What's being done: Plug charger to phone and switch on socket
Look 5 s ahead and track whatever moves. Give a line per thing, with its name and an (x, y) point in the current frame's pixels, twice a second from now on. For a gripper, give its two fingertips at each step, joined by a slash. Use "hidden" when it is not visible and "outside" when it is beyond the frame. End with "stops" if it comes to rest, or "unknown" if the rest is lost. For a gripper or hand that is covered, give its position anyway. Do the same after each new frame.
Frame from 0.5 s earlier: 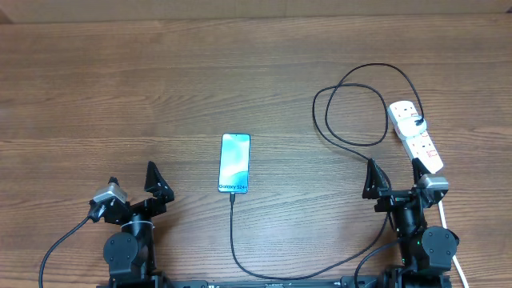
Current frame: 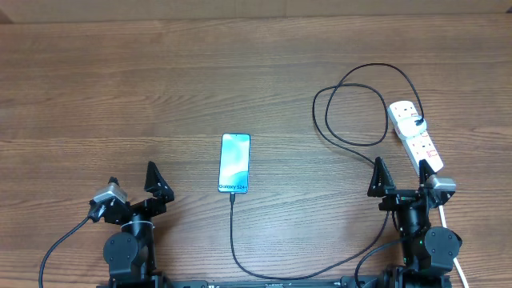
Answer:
robot's left gripper: (115, 179)/(151, 163) (115, 179)/(151, 164) (115, 179)/(151, 163) (115, 179)/(151, 163) (118, 178)/(153, 163) (125, 173)/(167, 166) stops

